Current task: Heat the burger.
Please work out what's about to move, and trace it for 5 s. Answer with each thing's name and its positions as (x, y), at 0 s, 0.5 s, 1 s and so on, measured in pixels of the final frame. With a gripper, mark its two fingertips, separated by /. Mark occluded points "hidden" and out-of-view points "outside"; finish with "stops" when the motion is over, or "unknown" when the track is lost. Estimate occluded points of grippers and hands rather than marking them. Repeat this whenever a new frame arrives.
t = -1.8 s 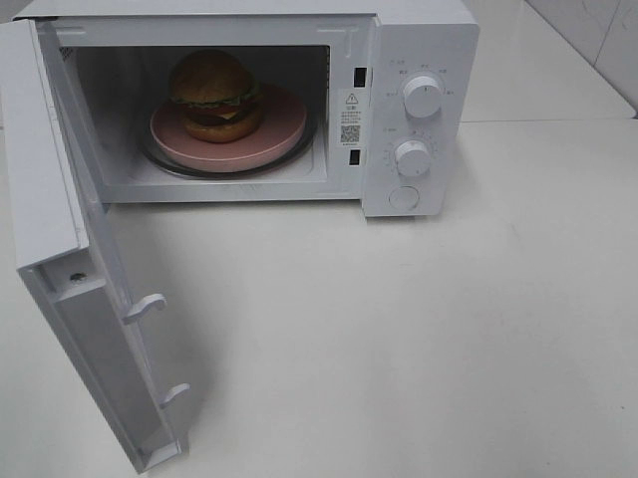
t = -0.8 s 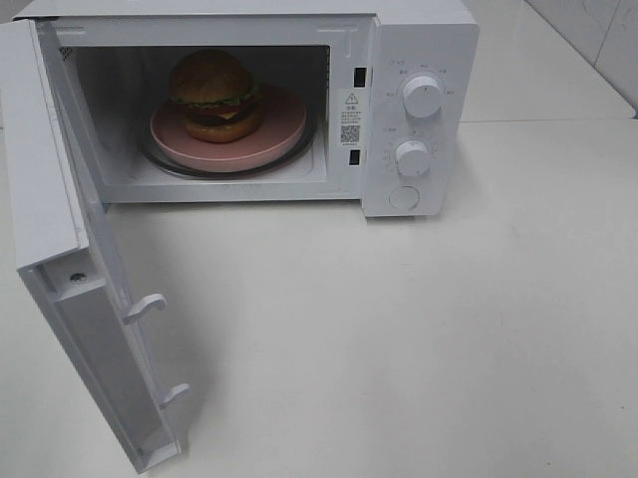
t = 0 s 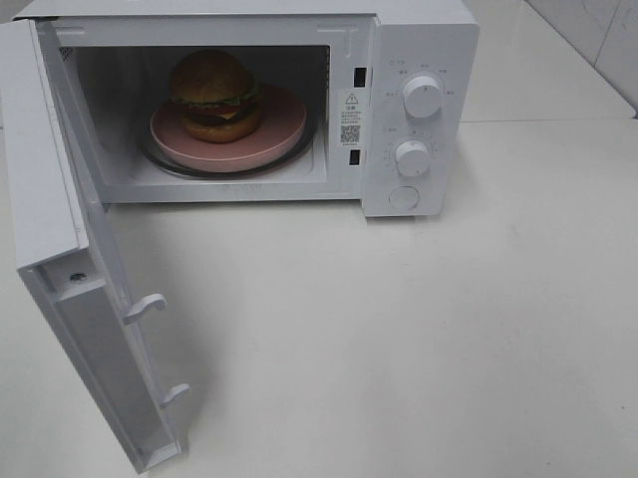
white microwave door: (80, 235) (80, 235) (80, 235) (80, 235) (80, 235) (80, 235) (80, 235) (116, 212) (177, 173) (201, 142) (206, 127)
left gripper: outside outside outside outside outside outside (6, 189)/(8, 199) (59, 170)/(62, 179) (148, 137)/(152, 144) (199, 115)/(205, 120) (247, 90)/(255, 93)

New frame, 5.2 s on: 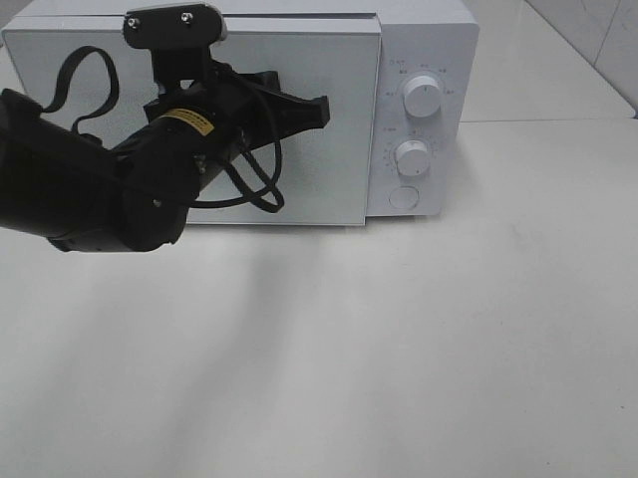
left gripper: (268, 79)/(276, 82) (288, 75)/(296, 78) (318, 162)/(320, 170) (349, 249)/(344, 261) (302, 294)/(293, 309) (201, 286)/(190, 303) (52, 235)/(43, 252) outside outside outside outside

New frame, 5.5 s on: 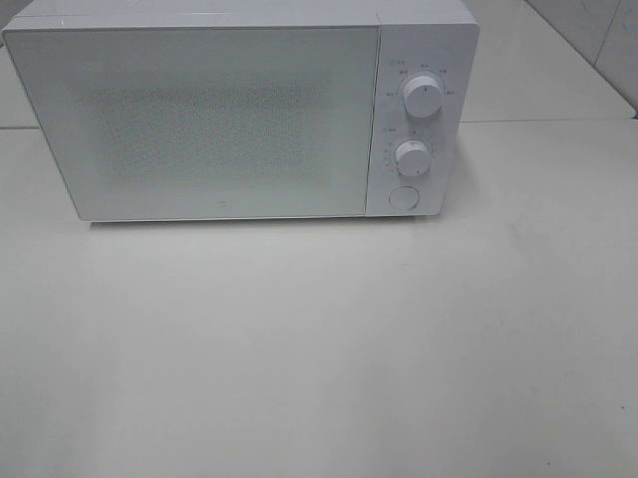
right gripper: outside outside outside outside outside outside (612, 121)/(621, 103) (573, 146)/(586, 134) (512, 161)/(543, 169) (440, 180)/(508, 185) (409, 183)/(478, 185)

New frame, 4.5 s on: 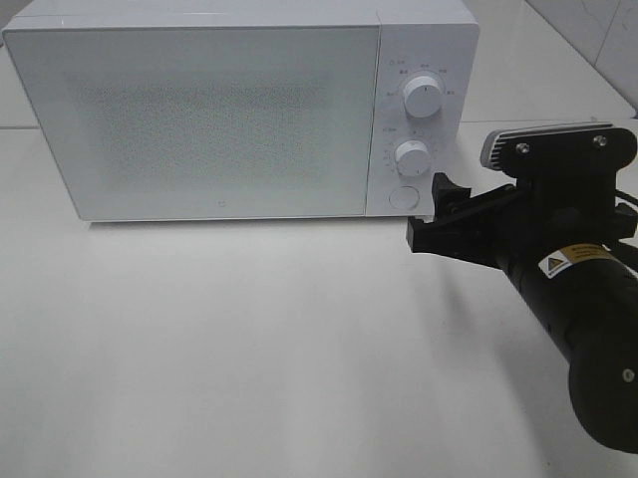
right gripper: (440, 180)/(508, 185) (409, 183)/(478, 185) (395, 164)/(457, 165) (394, 158)/(452, 159) (393, 152)/(447, 153) (385, 154)/(440, 154) (392, 157)/(431, 156) (398, 153)/(424, 162) (403, 147)/(418, 169) (408, 141)/(413, 175) (409, 141)/(408, 174)

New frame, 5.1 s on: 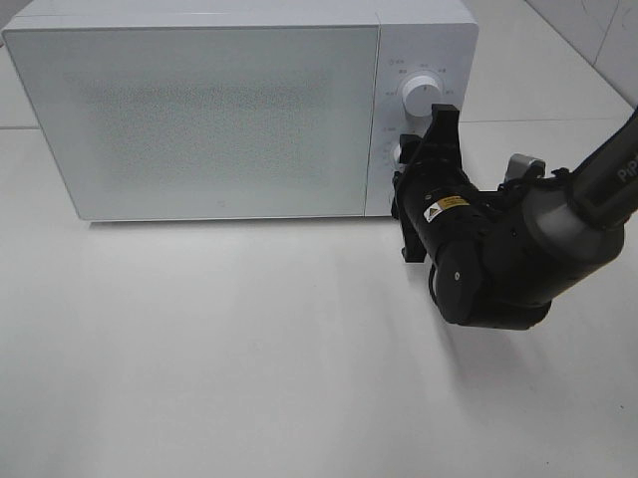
right gripper: (410, 140)/(407, 174) (410, 140)/(408, 174) (409, 143)/(412, 180) (396, 161)/(401, 199) (389, 196)/(393, 227) (426, 229)/(433, 253) (448, 248)/(457, 269) outside outside outside outside

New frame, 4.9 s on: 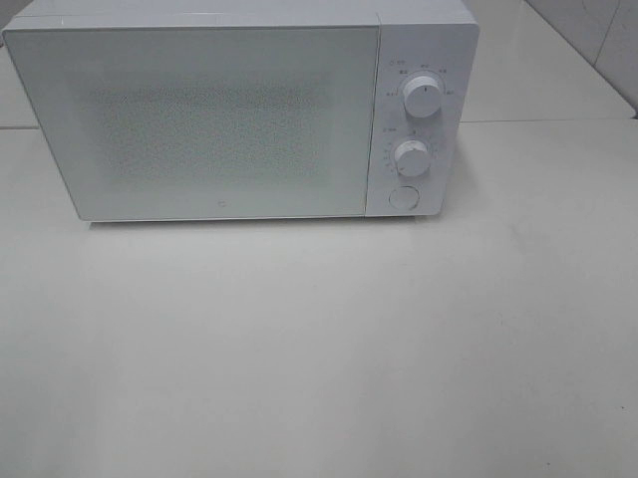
right gripper: outside outside outside outside (598, 124)/(603, 106) (564, 141)/(572, 125) (513, 164)/(521, 154) (464, 191)/(472, 185) (416, 219)/(424, 216) (422, 216)/(428, 217) (428, 214)/(433, 218)

